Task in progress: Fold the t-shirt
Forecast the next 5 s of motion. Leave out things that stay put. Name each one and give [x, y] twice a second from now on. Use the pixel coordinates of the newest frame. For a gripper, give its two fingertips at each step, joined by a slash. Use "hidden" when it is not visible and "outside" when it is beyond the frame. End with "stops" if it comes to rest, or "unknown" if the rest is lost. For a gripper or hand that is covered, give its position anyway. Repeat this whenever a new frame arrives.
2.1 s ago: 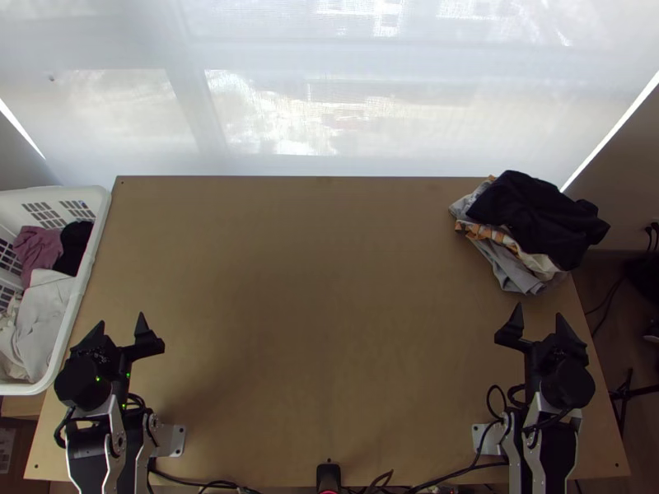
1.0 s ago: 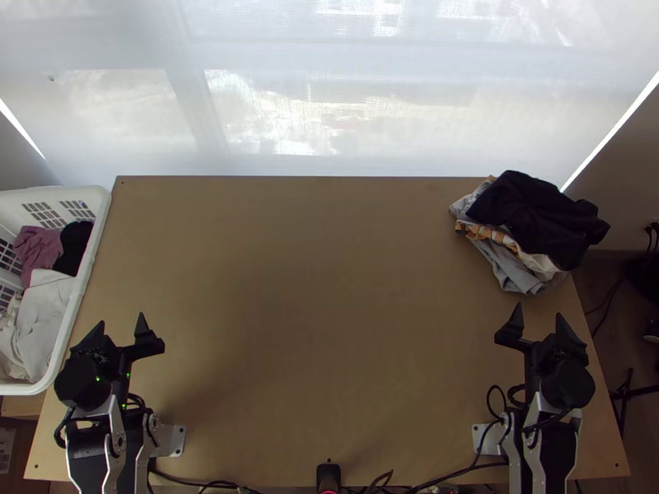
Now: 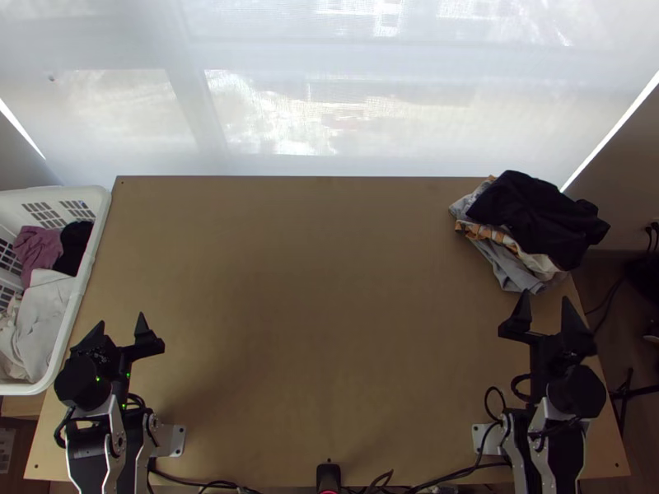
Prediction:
light grey t-shirt: [41, 321] [41, 321] [41, 321] [41, 321] [41, 321] [41, 321] [41, 321] [41, 321] [41, 321] [40, 317] [80, 285]
robot's left gripper: [105, 321]/[146, 313] [107, 321]/[148, 314] [103, 311]/[146, 309] [68, 269]/[109, 255] outside/[26, 251] outside/[8, 282] [0, 340]/[26, 317] [27, 335]/[52, 315] [54, 328]/[62, 322] [40, 304]/[40, 303] outside
robot's right gripper: [522, 286]/[564, 295] [527, 259]/[574, 266] [522, 254]/[574, 261] [529, 267]/[583, 274] [536, 270]/[590, 279] [537, 274]/[594, 277] [535, 289]/[592, 288] [534, 294]/[590, 293] [537, 297]/[592, 297] [538, 298]/[594, 298] [541, 298]/[598, 298]

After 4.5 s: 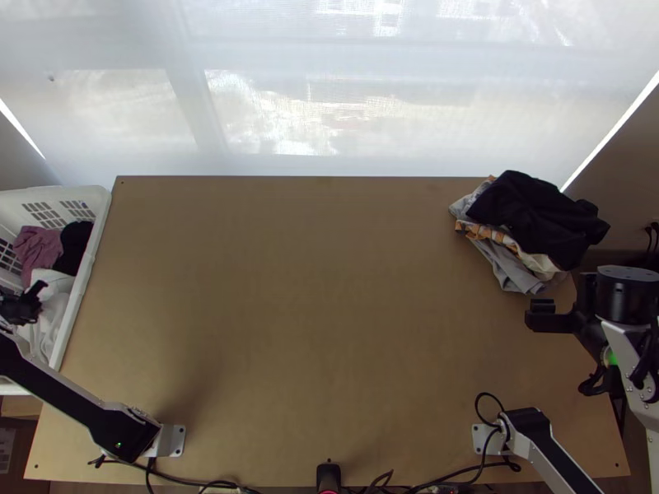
light grey t-shirt: [40, 317] [80, 285] [120, 252] [166, 237] [223, 283] [237, 306] [245, 314] stops
robot's left gripper: [40, 304]/[40, 303] outside [5, 159]/[5, 159] [143, 181]/[144, 181] [248, 253]/[249, 254] [309, 318]/[310, 319] [282, 317]/[302, 346] [217, 292]/[248, 312] [178, 291]/[212, 302] [164, 294]/[199, 300] [161, 296]/[196, 300]
robot's right gripper: [538, 298]/[594, 298] [541, 298]/[598, 298] [544, 305]/[602, 305] [548, 312]/[606, 312] [550, 319]/[609, 320] [550, 326]/[608, 329] [541, 319]/[598, 318] [497, 285]/[548, 270] [418, 281]/[455, 251] [341, 289]/[368, 253] [300, 312]/[317, 276]

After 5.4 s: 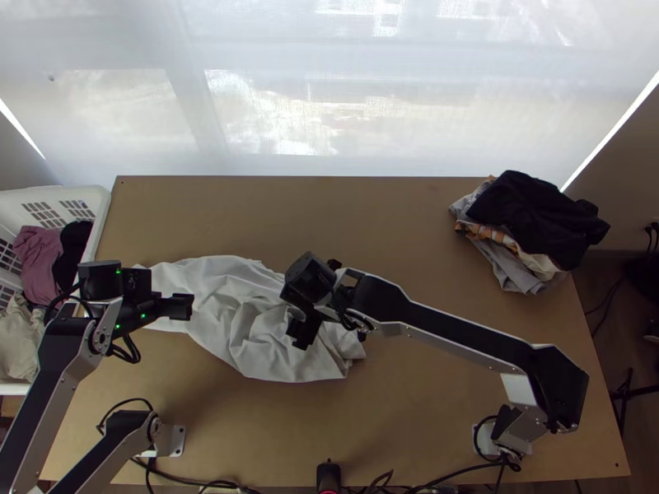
light grey t-shirt: [245, 314] [245, 314] [249, 310] [282, 273] [319, 235] [375, 218] [378, 231] [379, 235] [379, 238] [378, 239] [347, 239]
robot's left gripper: [162, 296]/[196, 299] [161, 295]/[195, 298] [162, 293]/[196, 296] [161, 290]/[195, 293] [161, 293]/[195, 296] [174, 307]/[207, 314] [222, 312]/[249, 328] [275, 303]/[299, 323] [293, 296]/[306, 306] [278, 255]/[278, 255] [219, 187]/[219, 187]
robot's right gripper: [285, 321]/[300, 287] [290, 317]/[290, 317] [300, 271]/[300, 271] [331, 181]/[331, 181] [389, 80]/[389, 80] [447, 28]/[447, 28] [438, 55]/[438, 55] [440, 69]/[440, 69] [435, 76]/[435, 76] [433, 83]/[433, 83] [411, 120]/[411, 120]

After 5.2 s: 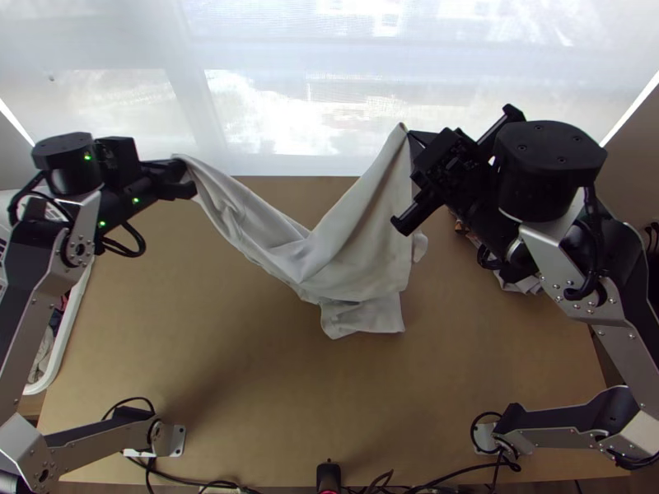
light grey t-shirt: [327, 239] [252, 210] [218, 207] [226, 218] [286, 246] [301, 268] [302, 279] [303, 291] stops
robot's left gripper: [186, 160]/[186, 160] [61, 86]/[61, 86] outside [76, 109]/[76, 109] [229, 255]/[229, 255] [278, 320]/[289, 331] [275, 294]/[300, 317] [214, 246]/[244, 250] [191, 243]/[221, 240] [182, 240]/[212, 234] [185, 241]/[215, 236]
robot's right gripper: [406, 130]/[406, 130] [396, 131]/[396, 131] [386, 116]/[386, 116] [389, 114]/[389, 114] [403, 132]/[403, 132] [415, 146]/[418, 144] [403, 158]/[444, 134] [367, 251]/[398, 216] [338, 325]/[357, 283] [319, 364]/[332, 323] [305, 366]/[316, 333]

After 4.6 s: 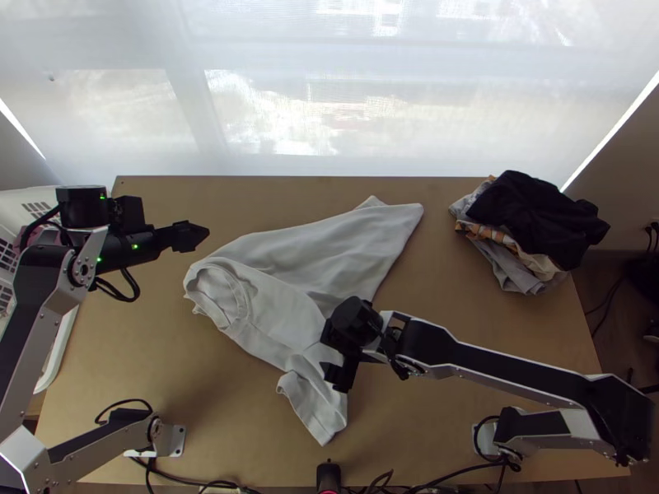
light grey t-shirt: [304, 295] [304, 295] [309, 290] [329, 288] [347, 290] [347, 291] [347, 291] [347, 291] [347, 291] [346, 288] [344, 284]
robot's left gripper: [182, 239]/[212, 234] [186, 242]/[216, 237] [189, 243]/[219, 239] [200, 246]/[229, 244] [211, 248]/[240, 247] [218, 253]/[248, 254] [218, 254]/[247, 255] [218, 253]/[248, 255] [220, 253]/[250, 256] [237, 273]/[266, 281] [259, 320]/[284, 341]
robot's right gripper: [315, 366]/[328, 326] [307, 362]/[315, 338] [345, 327]/[345, 326] [415, 310]/[415, 310] [462, 304]/[464, 302] [427, 322]/[451, 295] [398, 377]/[410, 338] [389, 386]/[397, 348] [384, 365]/[385, 357] [388, 317]/[388, 316] [401, 289]/[401, 288]

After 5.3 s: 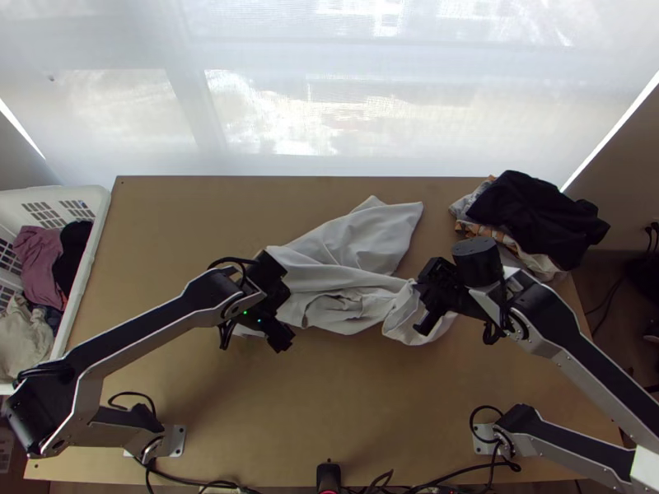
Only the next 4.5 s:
light grey t-shirt: [343, 282] [344, 282] [341, 276] [319, 250] [262, 202] [189, 220] [161, 239] [222, 242] [287, 259] [301, 271]
robot's left gripper: [266, 316]/[288, 342] [278, 310]/[291, 329] [277, 288]/[277, 288] [232, 197]/[232, 197] [111, 89]/[111, 89] outside outside [119, 65]/[119, 65] [288, 128]/[288, 128] [332, 171]/[360, 186]
robot's right gripper: [412, 285]/[412, 284] [428, 283]/[428, 283] [432, 269]/[432, 268] [433, 217]/[434, 216] [419, 177]/[420, 176] [389, 154]/[390, 152] [376, 166]/[377, 164] [405, 204]/[406, 203] [442, 243]/[442, 242] [463, 266]/[464, 265]

